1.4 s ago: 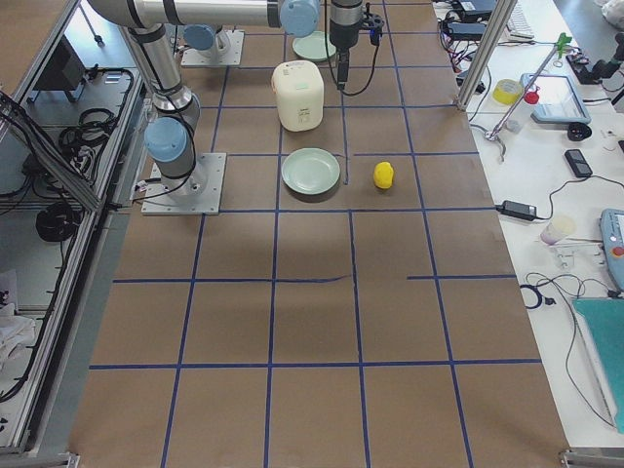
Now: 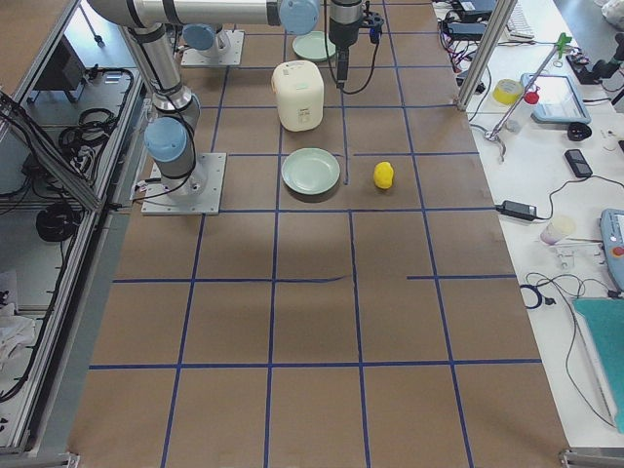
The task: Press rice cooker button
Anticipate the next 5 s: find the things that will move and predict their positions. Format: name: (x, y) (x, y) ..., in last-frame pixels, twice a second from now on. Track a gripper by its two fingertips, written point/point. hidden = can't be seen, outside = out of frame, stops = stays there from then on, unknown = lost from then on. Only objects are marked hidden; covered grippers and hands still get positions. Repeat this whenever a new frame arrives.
black robot gripper: (339, 89)/(340, 86) (337, 84)/(338, 81) (334, 79)/(335, 76) (325, 71)/(326, 68) (310, 62)/(311, 60) (301, 73)/(302, 71) (295, 82)/(296, 80) (297, 84)/(298, 82) stops

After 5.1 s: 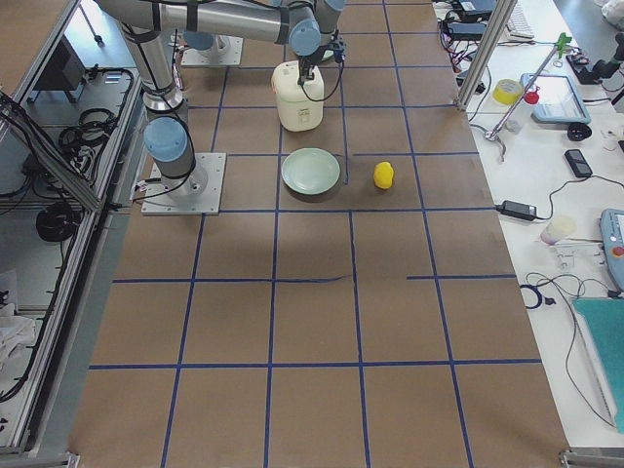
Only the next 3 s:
cream rice cooker lid: (297, 76) (294, 55) (293, 42) stops
black robot gripper: (300, 85)/(301, 83) (313, 61)/(314, 59) (325, 50)/(326, 47) (335, 63)/(336, 60) (346, 76)/(347, 73) (347, 79)/(348, 77) (348, 81)/(349, 78)

